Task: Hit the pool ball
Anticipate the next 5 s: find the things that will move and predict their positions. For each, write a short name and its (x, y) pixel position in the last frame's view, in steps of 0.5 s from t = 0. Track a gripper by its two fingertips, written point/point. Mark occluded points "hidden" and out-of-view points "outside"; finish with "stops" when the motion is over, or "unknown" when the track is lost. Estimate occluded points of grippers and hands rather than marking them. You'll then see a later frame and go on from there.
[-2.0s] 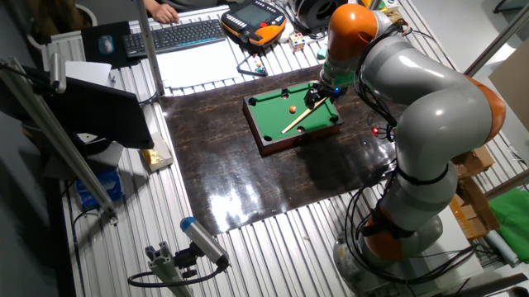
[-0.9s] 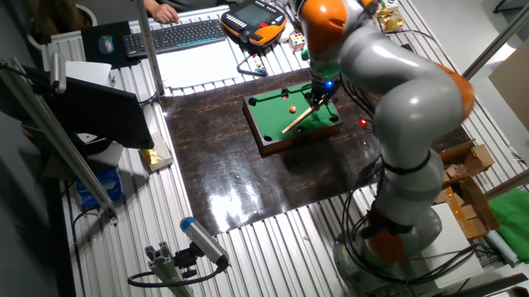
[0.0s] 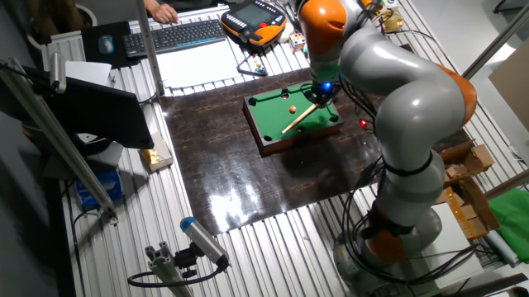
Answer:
gripper: (321, 106)/(321, 106) (320, 106)/(320, 106) (320, 106)/(320, 106) (319, 104)/(319, 104) (314, 102)/(314, 102) (313, 103)/(313, 103) (316, 100)/(316, 100) (313, 94)/(319, 98) (308, 94)/(317, 99) (308, 96)/(316, 102) (309, 99)/(318, 105)

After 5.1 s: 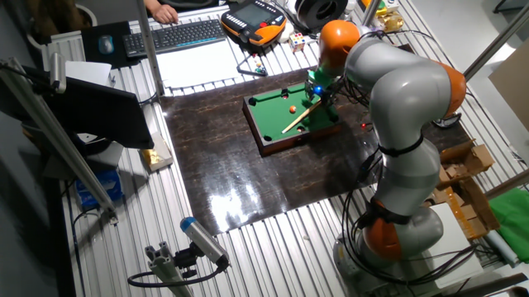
wooden cue stick: (306, 115) (306, 115) (306, 113) (306, 111) (306, 106) (307, 105) (307, 106) (306, 106) (307, 101) (313, 93) (317, 90)
gripper: (309, 100)/(318, 106) (311, 102)/(317, 106) (312, 103)/(315, 105) (314, 95)/(317, 98) (315, 92)/(318, 94) (315, 91)/(318, 94) (315, 92)/(318, 93) (315, 91)/(318, 94) (317, 89)/(320, 91) (327, 78)/(329, 81) (334, 73)/(336, 76)

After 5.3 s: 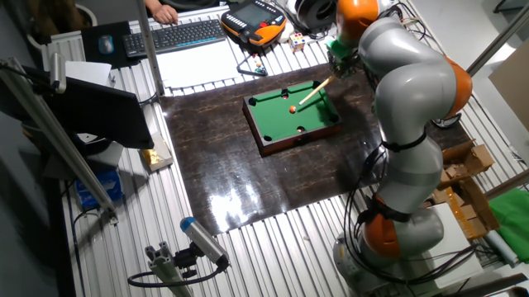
wooden cue stick: (320, 87) (320, 86) (320, 87) (317, 89) (309, 95) (303, 100) (303, 99) (308, 97) (305, 102) (301, 106) (302, 107)
orange pool ball: (293, 109) (293, 109) (293, 109) (291, 110) (286, 114) (283, 116) (283, 116) (282, 117) (277, 123) (273, 128) (272, 128)
gripper: (334, 72)/(336, 75) (335, 70)/(337, 73) (334, 70)/(337, 73) (332, 71)/(334, 74) (325, 80)/(328, 83) (316, 84)/(319, 86) (318, 81)/(321, 84) (323, 79)/(325, 81) (319, 82)/(321, 85) (312, 91)/(315, 94) (314, 90)/(317, 93)

